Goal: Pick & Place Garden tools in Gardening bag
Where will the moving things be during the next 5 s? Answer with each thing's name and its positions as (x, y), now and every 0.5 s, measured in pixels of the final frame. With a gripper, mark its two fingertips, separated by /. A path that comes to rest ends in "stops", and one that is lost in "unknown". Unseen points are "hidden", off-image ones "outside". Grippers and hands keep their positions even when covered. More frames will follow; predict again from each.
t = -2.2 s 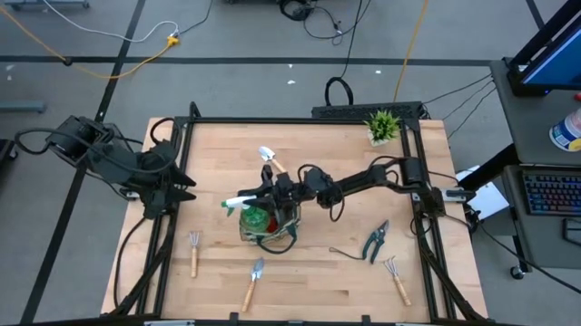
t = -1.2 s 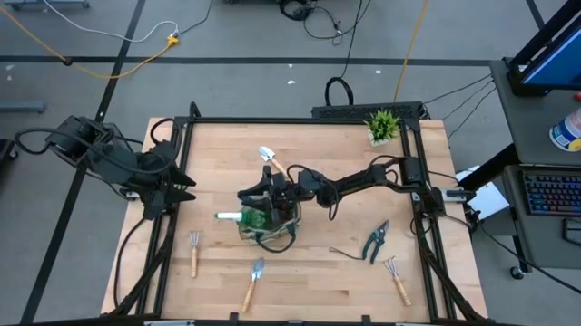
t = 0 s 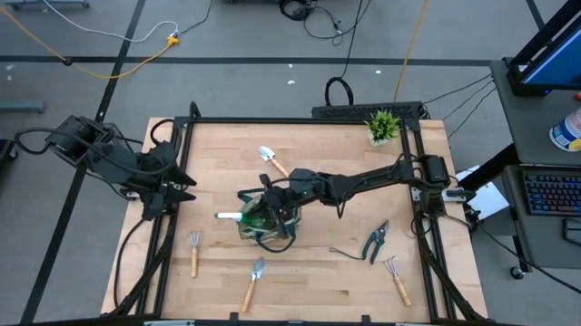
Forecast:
green spray bottle: (247, 218) (247, 218) (247, 218) (247, 218) (247, 218) (248, 218) (250, 217) (256, 215) (263, 213) (268, 212) (270, 212)
gardening bag with green handles: (270, 218) (270, 218) (270, 218) (270, 218) (270, 218) (270, 218) (271, 217) (277, 215) (285, 211) (289, 210) (290, 209)
robot's left gripper: (198, 185)/(197, 198) (211, 200)/(209, 214) (236, 224)/(235, 238) (230, 216)/(234, 228) (235, 209)/(241, 220) (236, 209)/(241, 220) (228, 205)/(234, 216) (243, 205)/(248, 216) (255, 200)/(260, 211) (261, 200)/(265, 211) (262, 201)/(266, 212)
robot's right gripper: (246, 216)/(246, 216) (252, 221)/(252, 221) (287, 204)/(287, 204) (308, 197)/(308, 197) (312, 193)/(312, 193) stops

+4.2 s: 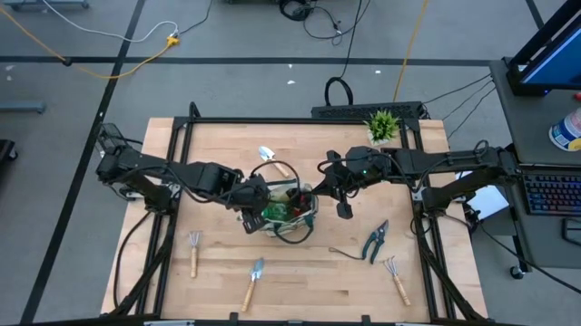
robot's left gripper: (256, 199)/(261, 210) (264, 200)/(268, 211) (249, 196)/(254, 207) (227, 167)/(233, 178) (232, 150)/(237, 159) (256, 135)/(263, 142) (270, 144)/(274, 151) (267, 148)/(267, 157) (274, 158)/(270, 168) (278, 163)/(274, 172) (277, 169)/(276, 172)
robot's right gripper: (312, 193)/(312, 193) (312, 193)/(312, 193) (312, 193)/(312, 193) (315, 180)/(315, 180) (328, 155)/(328, 155) (342, 127)/(342, 127) (356, 111)/(356, 111) (369, 121)/(369, 121) stops

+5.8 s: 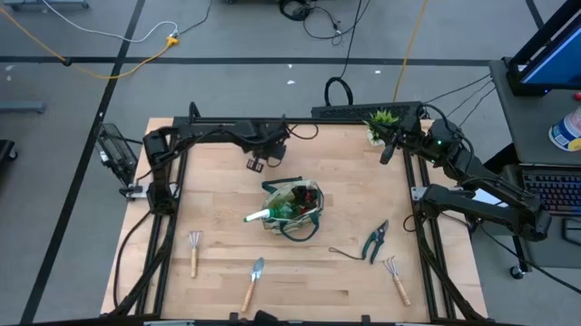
wide trowel with wooden handle: hidden hidden hidden (257, 86) (276, 91) (283, 117) (289, 155) (296, 177) stops
robot's left gripper: (267, 146)/(265, 149) (264, 126)/(264, 130) (249, 104)/(250, 108) (261, 75)/(264, 79) (278, 80)/(280, 84) (283, 104)/(282, 107) (293, 147)/(291, 151) (305, 172)/(303, 176) stops
robot's right gripper: (371, 123)/(371, 123) (371, 123)/(371, 123) (371, 123)/(371, 123) (371, 123)/(371, 123) (367, 124)/(367, 124) (350, 132)/(350, 132) (340, 140)/(340, 136) (316, 158)/(312, 144) (310, 169)/(307, 152) (309, 172)/(306, 155) (301, 172)/(297, 156)

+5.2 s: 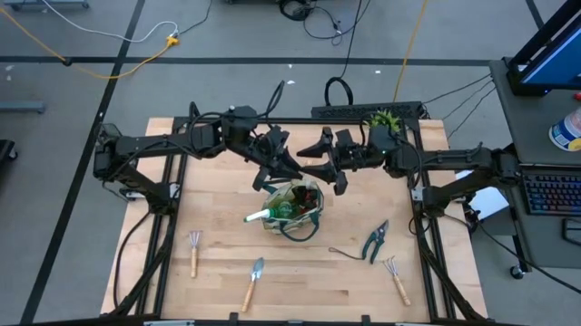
wide trowel with wooden handle: (297, 179) (297, 178) (296, 176) (290, 177) (284, 184) (285, 189) (283, 194) stops
robot's left gripper: (303, 173)/(302, 176) (304, 172)/(302, 175) (292, 159)/(290, 168) (268, 147)/(269, 155) (259, 154)/(259, 163) (256, 167)/(253, 178) (241, 184)/(237, 195) (231, 199)/(226, 210) (229, 211)/(223, 221) (225, 219)/(220, 230) (224, 234)/(223, 241)
robot's right gripper: (300, 168)/(297, 155) (299, 164)/(298, 160) (298, 164)/(298, 160) (289, 162)/(289, 159) (283, 168)/(284, 165) (283, 174)/(284, 171) (279, 180)/(280, 177) (281, 184)/(282, 181) (278, 189)/(282, 183) (277, 193)/(282, 180) (285, 180)/(290, 167)

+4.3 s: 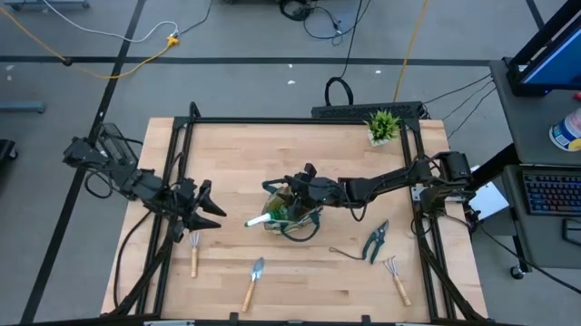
robot's left gripper: (227, 216)/(221, 227) (225, 227)/(221, 236) (222, 244)/(222, 250) (210, 262)/(210, 270) (176, 273)/(171, 282) (189, 269)/(179, 276) (198, 256)/(188, 263) (201, 259)/(191, 264) (209, 268)/(199, 273) (211, 262)/(203, 269) (211, 258)/(203, 265)
robot's right gripper: (277, 193)/(282, 183) (281, 185)/(286, 171) (296, 176)/(299, 168) (307, 175)/(307, 175) stops

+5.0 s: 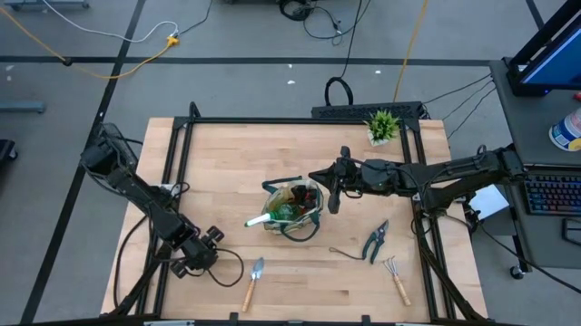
hand rake with wooden handle: hidden hidden hidden (194, 254) (194, 254) hidden hidden hidden (275, 218) (280, 199) (290, 196)
robot's left gripper: (211, 258)/(203, 265) (213, 256)/(205, 264) (212, 257)/(203, 264) (211, 259)/(201, 265) (210, 260)/(203, 264) (224, 253)/(221, 256) (233, 257)/(230, 261) (252, 257)/(250, 262) (286, 221)/(285, 226) (284, 173)/(287, 178) (305, 183)/(308, 188)
robot's right gripper: (309, 175)/(309, 175) (309, 175)/(309, 175) (309, 175)/(309, 175) (309, 175)/(309, 175) (309, 175)/(309, 175) (309, 175)/(309, 175) (309, 175)/(309, 175) (309, 174)/(309, 174) (307, 185)/(307, 185) (307, 193)/(307, 193) (317, 187)/(315, 177)

